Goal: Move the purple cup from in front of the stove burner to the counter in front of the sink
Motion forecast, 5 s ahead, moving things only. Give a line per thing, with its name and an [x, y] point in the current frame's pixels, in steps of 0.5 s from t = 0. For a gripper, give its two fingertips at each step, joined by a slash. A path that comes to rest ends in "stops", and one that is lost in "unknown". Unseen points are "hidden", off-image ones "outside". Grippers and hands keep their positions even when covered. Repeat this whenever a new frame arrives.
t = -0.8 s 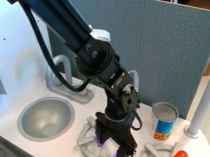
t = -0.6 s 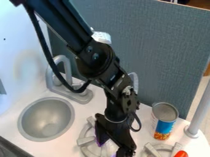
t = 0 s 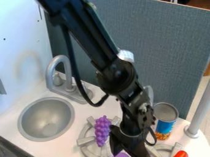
purple cup: [119, 156] hidden hidden [119, 156] [104, 154] [84, 150] [63, 145] [48, 140] [56, 139] [59, 142] [61, 144]
black robot gripper: [115, 156]/[135, 156] [115, 156]/[134, 156] [116, 156]/[133, 156] [117, 156]/[132, 156] [103, 156]/[114, 156] [87, 154]/[93, 155] [69, 150]/[71, 151] [54, 142]/[57, 143] [61, 140]/[66, 142] [60, 141]/[72, 144] [67, 137]/[85, 143]

